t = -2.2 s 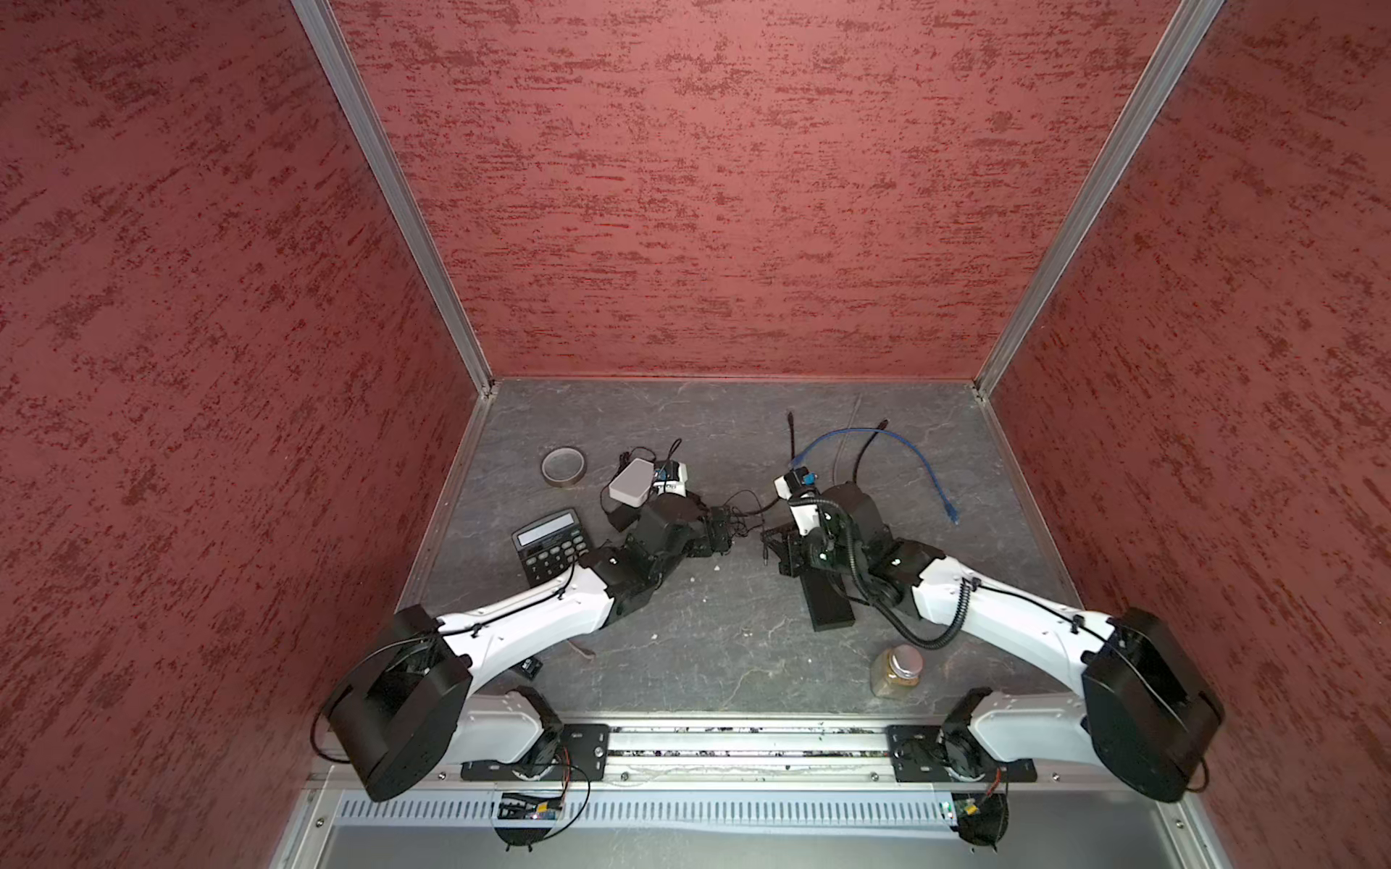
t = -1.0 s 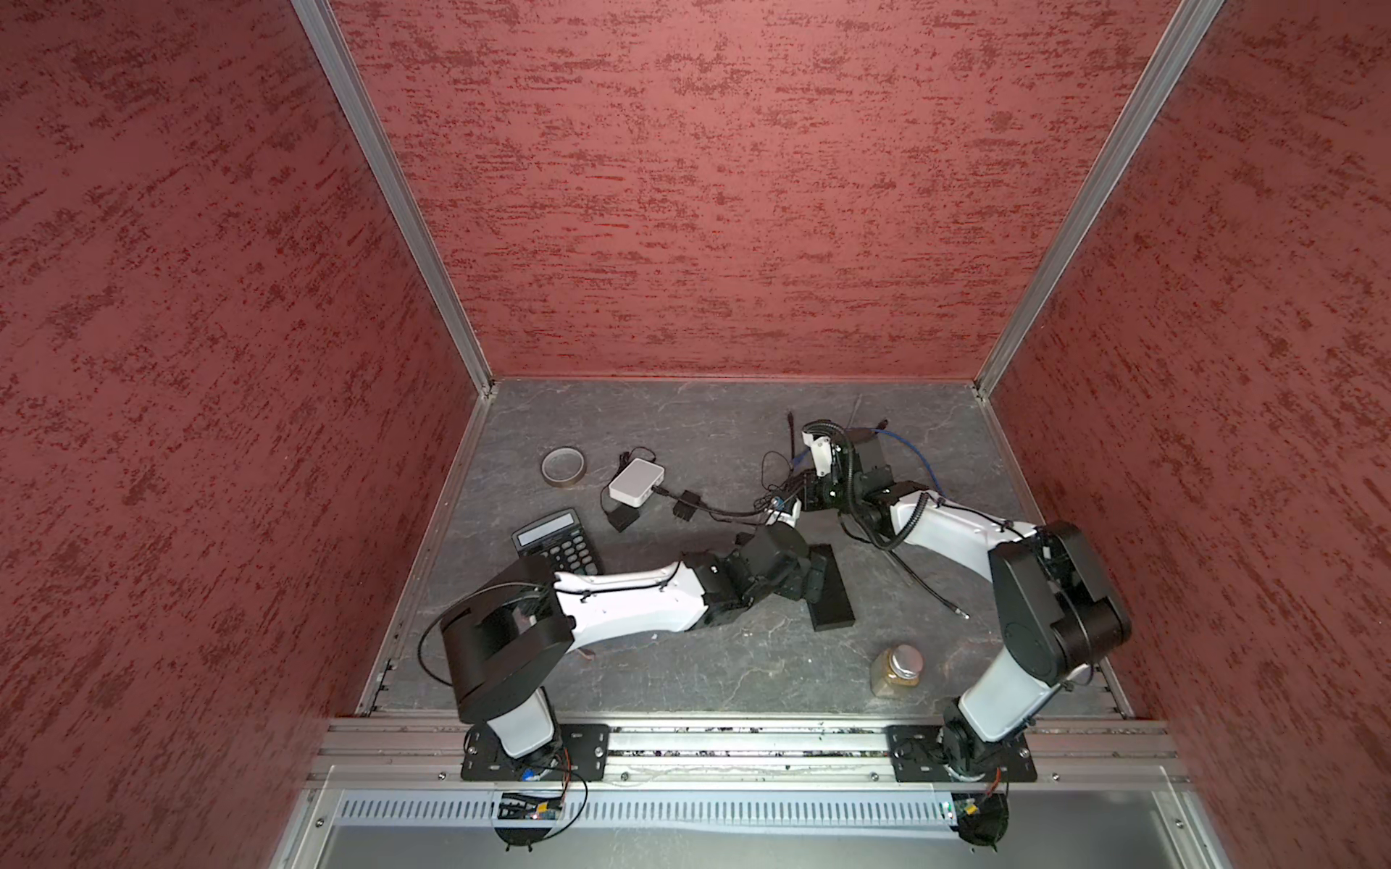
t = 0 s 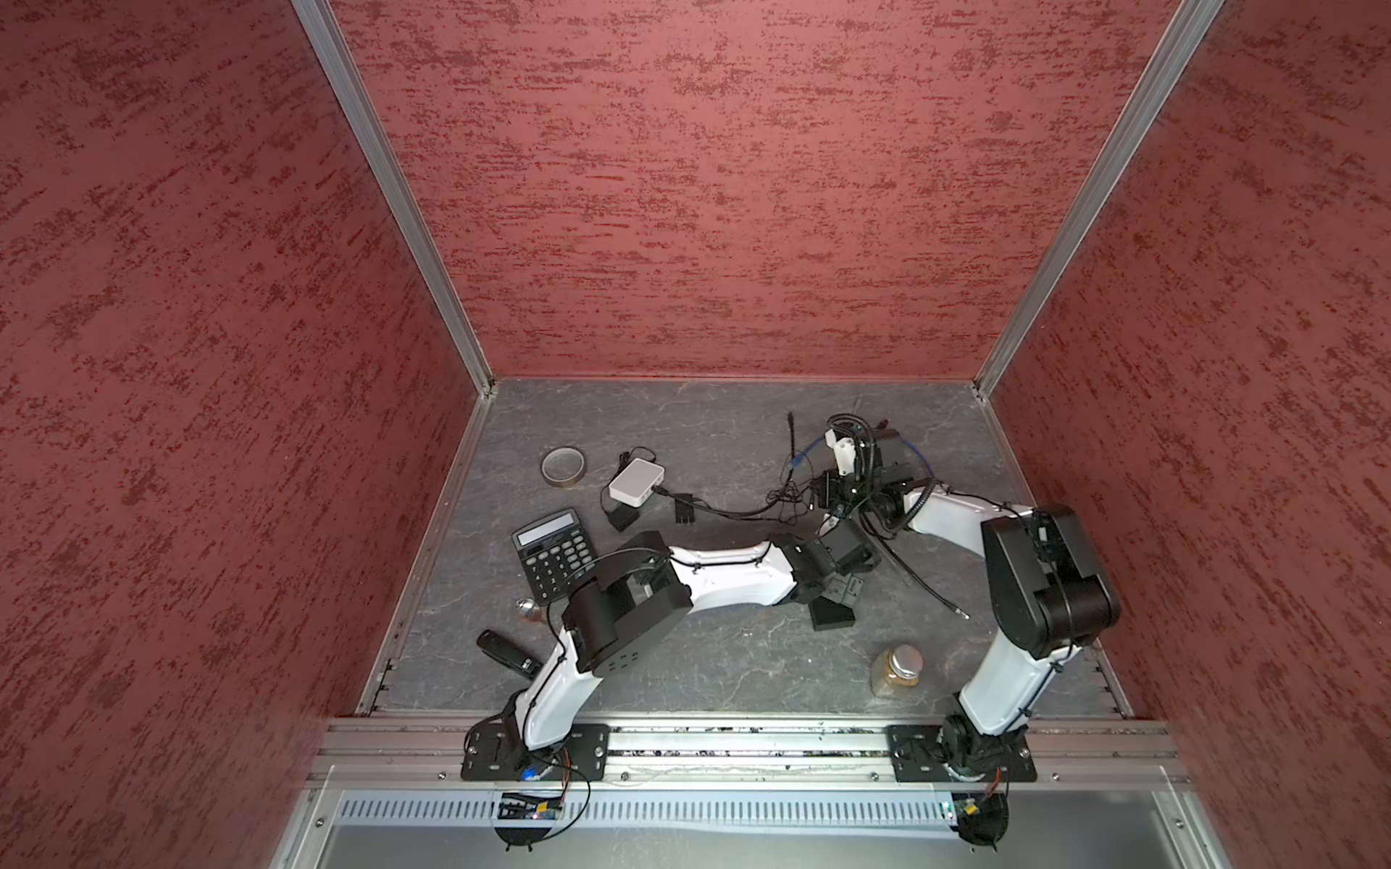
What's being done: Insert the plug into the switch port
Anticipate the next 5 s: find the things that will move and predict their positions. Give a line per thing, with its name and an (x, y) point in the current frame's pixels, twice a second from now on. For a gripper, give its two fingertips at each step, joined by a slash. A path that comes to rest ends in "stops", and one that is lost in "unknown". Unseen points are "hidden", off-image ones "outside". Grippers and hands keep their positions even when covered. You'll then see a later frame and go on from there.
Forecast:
black network switch: (824, 587) (811, 589) (788, 590) (772, 591) (767, 593) (765, 591) (745, 578) (730, 569) (734, 573) (733, 568) (730, 560)
robot's left gripper: (801, 553)/(851, 577) (782, 564)/(831, 588) (741, 571)/(784, 606) (743, 576)/(784, 612) (748, 579)/(782, 607) (751, 579)/(779, 602) (731, 563)/(763, 585) (716, 556)/(747, 580) (721, 563)/(750, 592) (726, 552)/(752, 586) (721, 545)/(747, 578)
robot's right gripper: (814, 484)/(814, 484) (815, 482)/(815, 482) (815, 482)/(815, 482) (816, 492)/(816, 492) (815, 492)/(815, 492) (811, 492)/(811, 492) (807, 490)/(807, 490) (793, 484)/(793, 484) (770, 484)/(770, 484) (767, 485)/(767, 485) (774, 473)/(774, 473)

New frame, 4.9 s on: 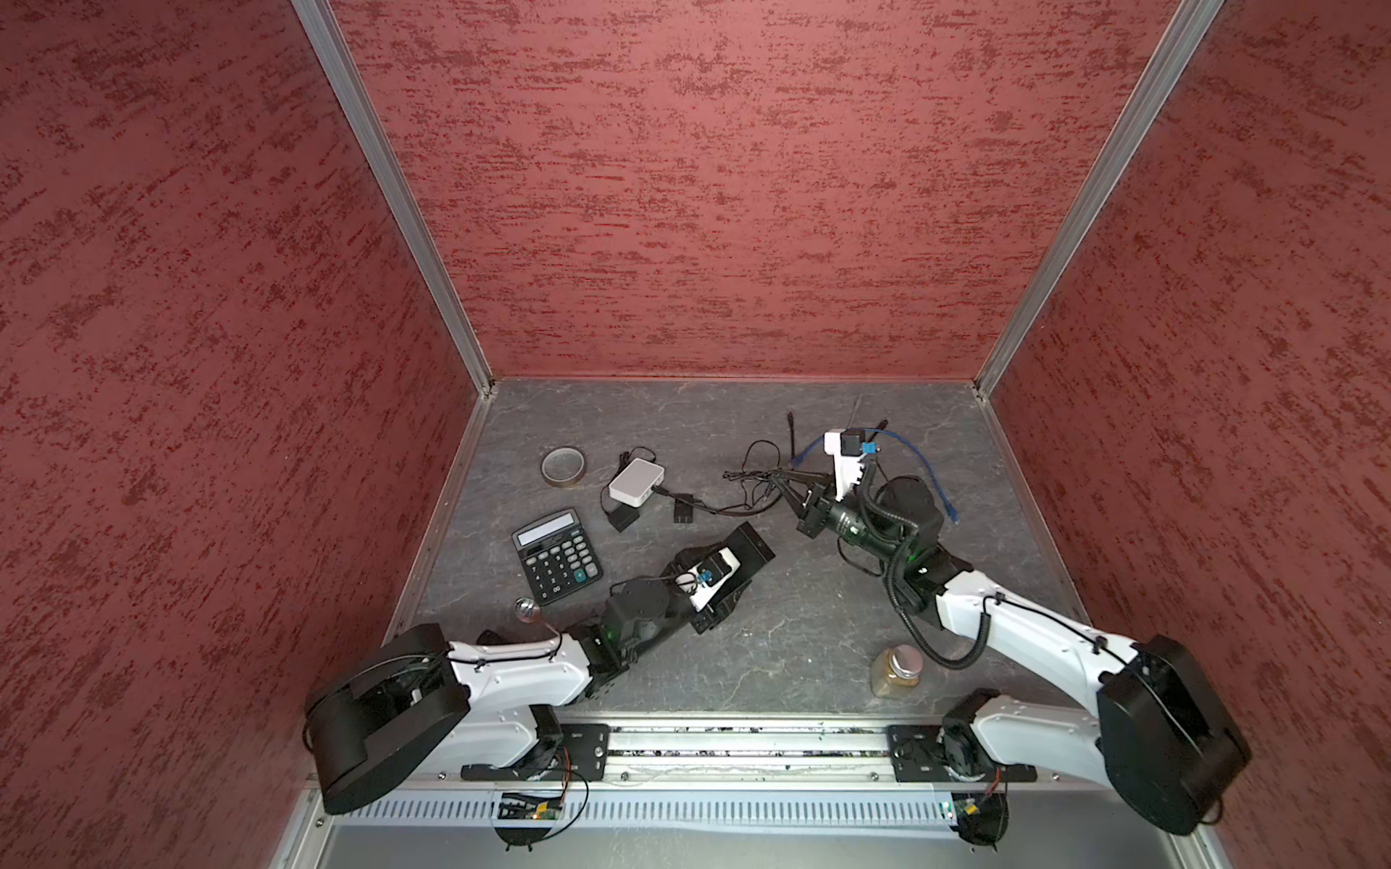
robot's right gripper: (774, 472)/(774, 472) (771, 489)/(771, 489) (768, 488)/(768, 488) (764, 490)/(764, 490) (761, 490)/(761, 490) (766, 487)/(766, 487) (760, 490)/(760, 490) (760, 495)/(760, 495) stops

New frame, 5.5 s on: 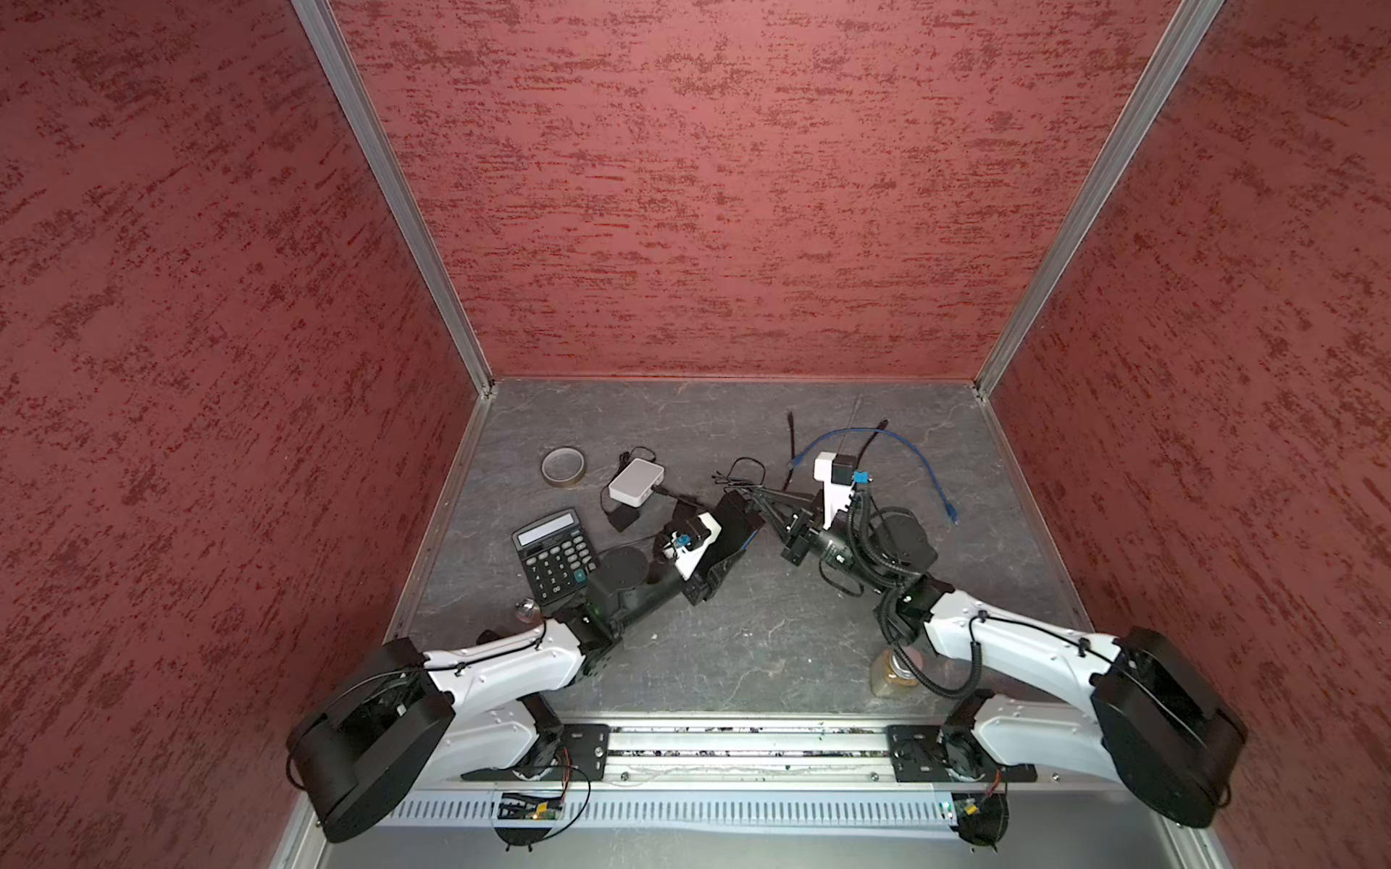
black network switch: (724, 534) (725, 531) (719, 542) (706, 559) (692, 575) (687, 585) (689, 585) (695, 578) stops
black power adapter with thin cord: (722, 489) (723, 487) (724, 493) (715, 504) (700, 515) stops
robot's left gripper: (716, 517)/(743, 548) (721, 512)/(747, 545) (716, 522)/(742, 553) (688, 534)/(719, 557) (669, 558)/(703, 573) (665, 580)/(698, 594) (673, 577)/(706, 589) (682, 571)/(715, 581) (686, 569)/(721, 578) (677, 575)/(715, 584) (681, 559)/(720, 572)
robot's right gripper: (751, 497)/(751, 497) (756, 496)/(756, 496) (754, 503)/(756, 502) (746, 541)/(757, 536) (771, 513)/(793, 507) (781, 501)/(804, 496) (785, 499)/(809, 494) (796, 500)/(820, 494) stops

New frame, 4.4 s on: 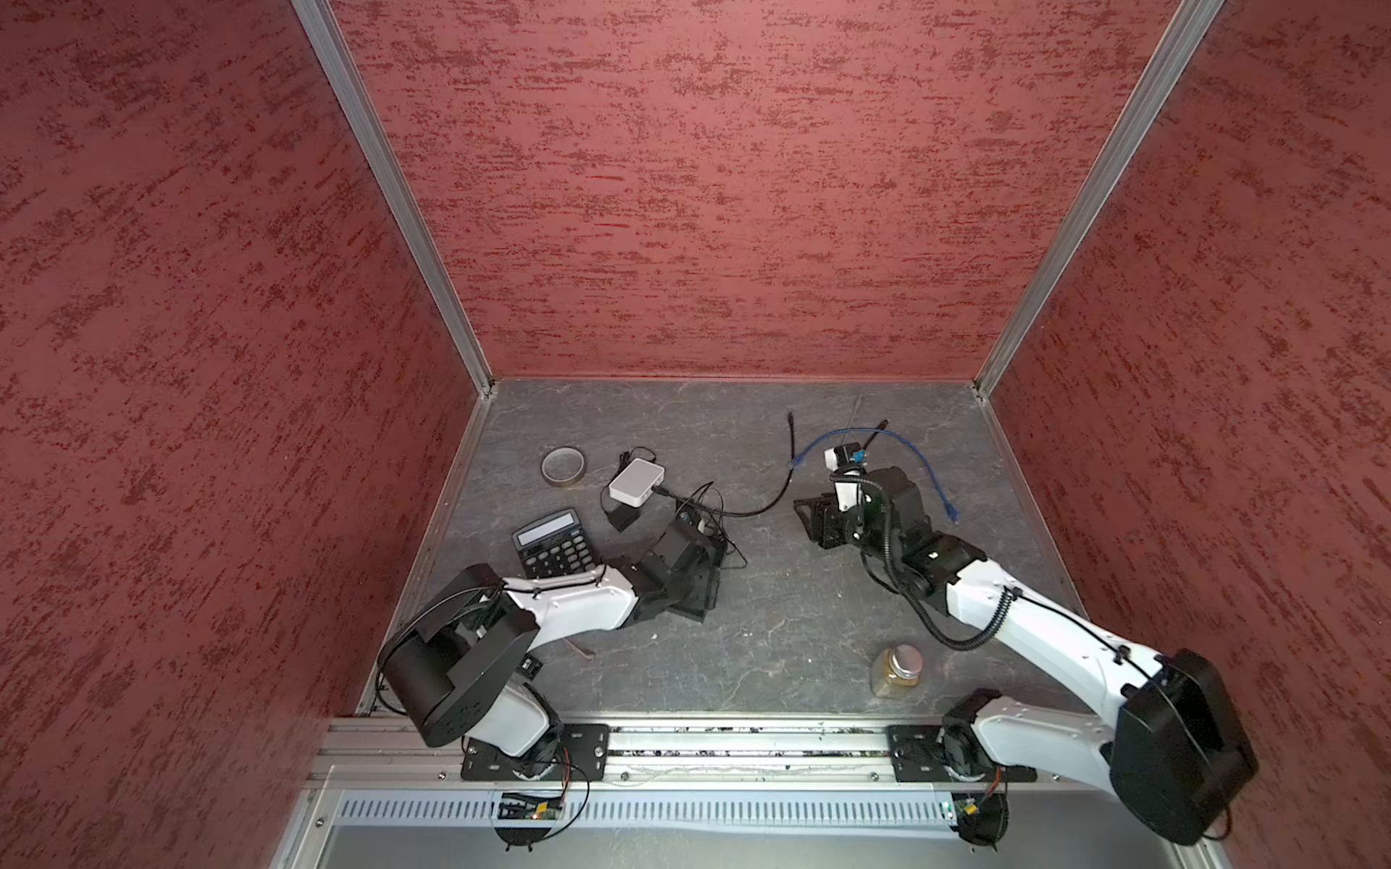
blue ethernet cable: (885, 454) (885, 454) (885, 454) (885, 454) (885, 454) (885, 454) (884, 454) (882, 448) (876, 454) (868, 460) (856, 466)
robot's left gripper: (679, 574)/(717, 582) (678, 560)/(718, 571) (698, 545)/(746, 568) (674, 542)/(726, 556) (665, 554)/(717, 568) (662, 554)/(713, 568) (659, 545)/(710, 557) (662, 545)/(713, 558) (685, 542)/(735, 562) (719, 545)/(769, 579) (764, 545)/(809, 589)
robot's right gripper: (798, 503)/(823, 498) (797, 504)/(822, 498) (803, 465)/(830, 460) (813, 459)/(837, 453) (883, 462)/(910, 463) (920, 482)/(946, 486) (928, 472)/(950, 476) (931, 476)/(933, 477) (920, 476)/(922, 477) (899, 492)/(900, 492) (873, 502)/(874, 502)

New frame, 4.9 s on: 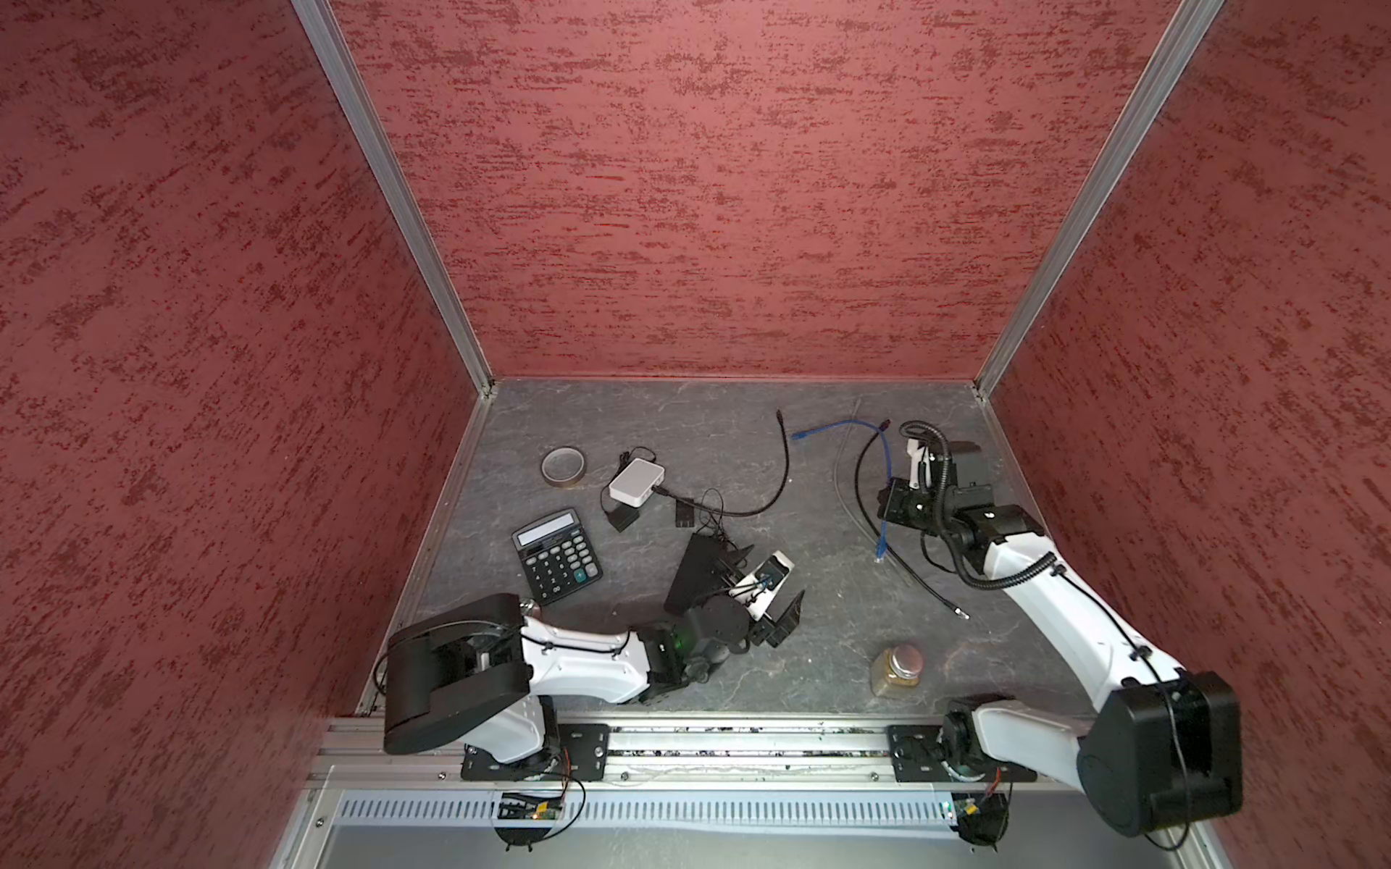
blue ethernet cable: (859, 465) (848, 470) (840, 472) (836, 474) (835, 474) (835, 474) (836, 480) (836, 487) (829, 493) (822, 502) (811, 508)
robot's left gripper: (754, 548)/(800, 591) (796, 544)/(833, 581) (832, 544)/(867, 584) (841, 543)/(868, 574) (847, 555)/(864, 576) (851, 559)/(859, 568) (839, 561)/(843, 565) (829, 566)/(832, 570) (804, 572)/(807, 577) (785, 572)/(788, 576) (765, 575)/(768, 578)
robot's right gripper: (880, 496)/(882, 496) (859, 506)/(861, 506) (853, 508)/(854, 508) (849, 506)/(850, 506) (845, 502)/(847, 503) (843, 500)/(845, 500) (841, 504)/(844, 504) (832, 504)/(843, 505) (829, 518)/(843, 515) (817, 532)/(834, 526) (817, 527)/(831, 512)

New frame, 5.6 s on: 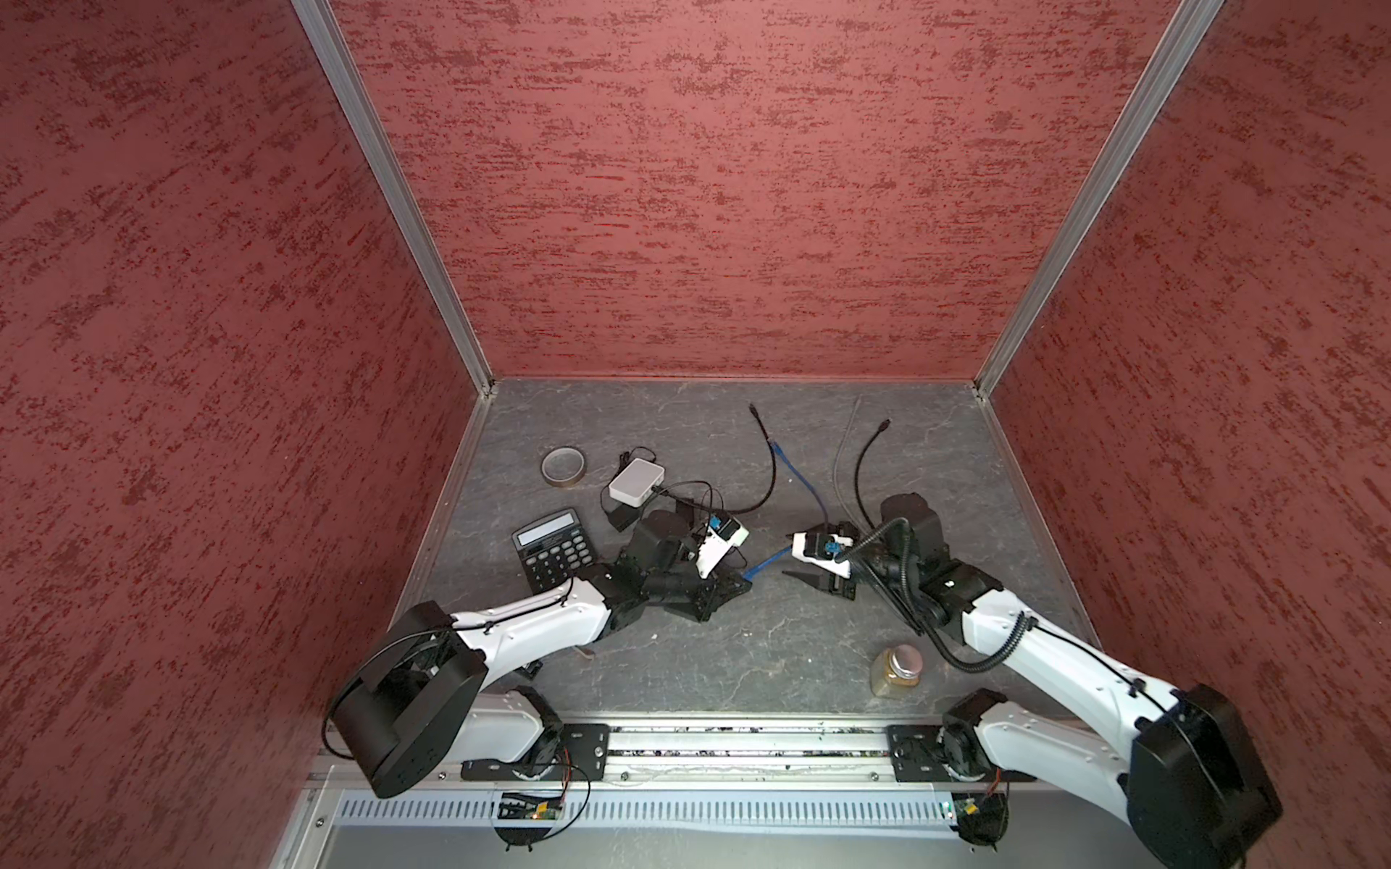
blue ethernet cable: (800, 517) (796, 519) (796, 522) (796, 524) (798, 526) (806, 531) (814, 537) (825, 552) (827, 561) stops
robot's left gripper: (747, 583)/(750, 587) (744, 586)/(746, 590) (749, 591)/(751, 594) (748, 594)/(750, 597) (743, 593)/(746, 596) (714, 567)/(733, 593) (646, 528)/(691, 548) (636, 549)/(681, 552) (650, 552)/(695, 555) (667, 541)/(709, 544) (675, 546)/(715, 549)
robot's right gripper: (783, 571)/(787, 539) (763, 595)/(761, 565) (756, 594)/(753, 568) (753, 586)/(751, 570) (748, 587)/(747, 581) (748, 578)/(748, 572) (748, 565)/(750, 560) (753, 579)/(755, 575) (744, 582)/(747, 578) stops

